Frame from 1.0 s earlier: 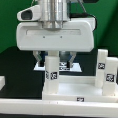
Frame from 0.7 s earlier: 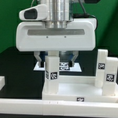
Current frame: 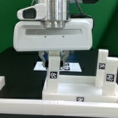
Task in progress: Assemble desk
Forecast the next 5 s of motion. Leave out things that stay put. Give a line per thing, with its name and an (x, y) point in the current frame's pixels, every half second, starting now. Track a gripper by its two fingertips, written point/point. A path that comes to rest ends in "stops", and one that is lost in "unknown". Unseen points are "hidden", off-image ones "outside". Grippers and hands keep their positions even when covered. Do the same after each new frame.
white desk leg: (53, 74) (53, 74) (52, 74) (52, 74) (52, 74) (52, 74) (52, 74) (52, 74) (52, 74) (52, 74) (48, 74)
white desk top with attached legs: (80, 89) (80, 89) (80, 89) (80, 89) (80, 89) (80, 89) (80, 89) (80, 89) (80, 89) (80, 89) (78, 90)
gripper: (48, 67)/(59, 67) (47, 67)/(58, 67) (47, 66)/(56, 68) (48, 66)/(53, 68) (48, 66)/(53, 69) (43, 66)/(61, 69) (42, 67)/(65, 68) (41, 69)/(65, 67) (45, 69)/(59, 68) (46, 68)/(57, 68) (44, 68)/(54, 69)

